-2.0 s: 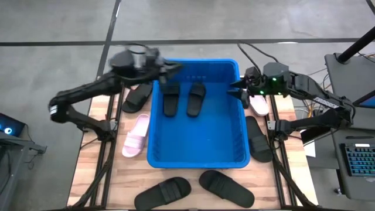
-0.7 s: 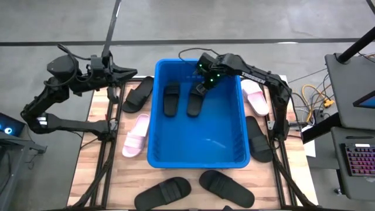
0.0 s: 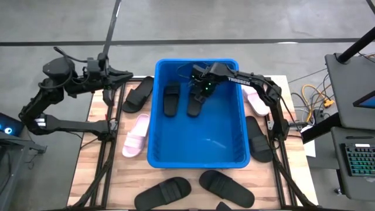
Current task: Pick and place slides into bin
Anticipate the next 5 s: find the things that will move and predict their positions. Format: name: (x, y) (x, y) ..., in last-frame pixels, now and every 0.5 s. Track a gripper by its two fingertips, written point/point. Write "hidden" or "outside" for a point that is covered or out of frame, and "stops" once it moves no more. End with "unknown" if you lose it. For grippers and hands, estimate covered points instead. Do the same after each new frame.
black slide sandal: (196, 99) (196, 99) (194, 99) (190, 99) (187, 100) (184, 100) (182, 101) stops
robot's right gripper: (206, 95)/(206, 95) (206, 97)/(206, 97) (199, 98)/(199, 98) (199, 95)/(199, 95) (199, 93)/(199, 93) (191, 94)/(191, 94) (189, 99)/(189, 99) (194, 99)/(194, 99) (185, 107)/(185, 106) (178, 113)/(178, 113) (178, 112)/(178, 112)

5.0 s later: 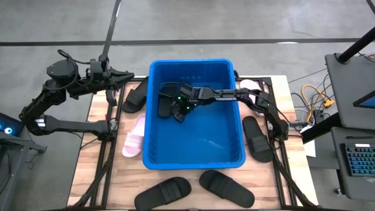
robot's left gripper: (134, 74)/(134, 74) (133, 74)/(133, 74) (133, 74)/(133, 74) (133, 74)/(133, 74) (130, 74)/(130, 74) stops
robot's right gripper: (178, 112)/(178, 112) (183, 115)/(183, 115) (183, 114)/(183, 114) (189, 96)/(189, 96) (192, 93)/(192, 93) (187, 92)/(187, 92) (180, 84)/(180, 84) (189, 61)/(189, 61) (216, 73)/(216, 73) (238, 80)/(238, 80) (243, 83)/(243, 82)

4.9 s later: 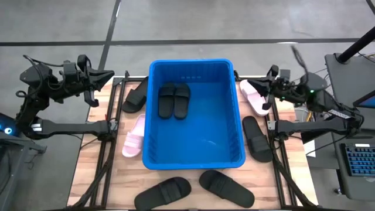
robot's right gripper: (245, 81)/(245, 81) (238, 90)/(238, 90) (237, 104)/(235, 97) (245, 103)/(243, 96) (261, 82)/(268, 79) (264, 86)/(271, 86) (256, 91)/(262, 93) (256, 87)/(260, 90) (253, 89)/(257, 92) (250, 89)/(254, 93) (249, 88)/(252, 92)

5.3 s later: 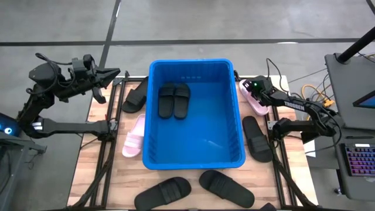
pink slide sandal: (254, 97) (256, 92) (260, 74) (251, 62) (247, 42) (252, 61) (257, 79) (257, 83) (240, 78) (187, 59) (194, 65)
robot's left gripper: (132, 71)/(132, 71) (132, 71)/(132, 71) (132, 71)/(132, 71) (133, 71)/(133, 71) (136, 70)/(136, 70) (137, 65)/(137, 65) (141, 65)/(141, 65) (145, 66)/(145, 66) (137, 61)/(137, 61) (131, 59)/(131, 59) (128, 58)/(128, 58)
robot's right gripper: (248, 87)/(251, 90) (250, 84)/(250, 84) (256, 67)/(256, 67) (250, 58)/(250, 58) (253, 42)/(253, 42) (269, 43)/(269, 43) (269, 78)/(269, 78) (271, 87)/(271, 87) (253, 82)/(253, 82) (194, 61)/(194, 61) (190, 62)/(190, 62)

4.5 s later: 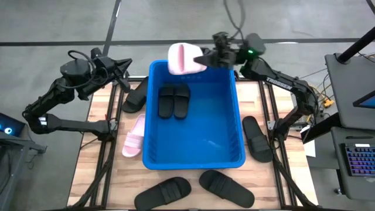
pink slide sandal: (187, 59) (194, 65) (201, 74) (203, 78) (202, 79) (203, 81) (190, 62) (182, 48) (175, 47) (170, 41) (167, 36)
robot's left gripper: (131, 59)/(131, 59) (128, 58)/(128, 58) (122, 58)/(122, 58) (117, 57)/(117, 57) (118, 58)/(118, 58) (118, 58)/(118, 58) (121, 59)/(121, 59) (129, 57)/(129, 57) (129, 57)/(129, 57) (130, 59)/(130, 59) (137, 51)/(141, 58)
robot's right gripper: (194, 61)/(194, 61) (190, 62)/(190, 62) (192, 75)/(192, 75) (197, 75)/(197, 75) (197, 78)/(197, 78) (193, 78)/(193, 78) (181, 75)/(181, 75) (178, 48)/(178, 48) (168, 54)/(168, 54) (166, 51)/(166, 51) (169, 39)/(169, 39)

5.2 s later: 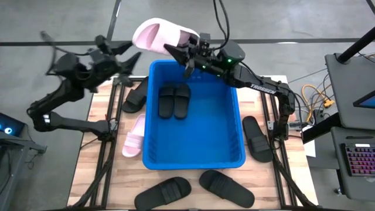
pink slide sandal: (165, 37) (164, 40) (163, 43) (163, 45) (158, 43) (146, 40) (141, 44) (145, 54) (152, 65) (168, 71) (175, 68)
robot's left gripper: (141, 43)/(147, 53) (144, 41)/(150, 51) (137, 39)/(144, 48) (141, 40)/(144, 44) (141, 41)/(142, 42) (123, 36)/(124, 37) (123, 44)/(124, 45) (125, 50)/(126, 51) (136, 59)/(137, 60) (153, 61)/(153, 62) (160, 56)/(160, 57)
robot's right gripper: (166, 45)/(166, 45) (165, 48)/(165, 48) (163, 54)/(163, 54) (162, 58)/(162, 58) (162, 61)/(162, 60) (169, 67)/(170, 58) (191, 57)/(193, 46) (206, 53)/(208, 42) (206, 58)/(208, 46) (208, 54)/(211, 43) (210, 59)/(214, 48)

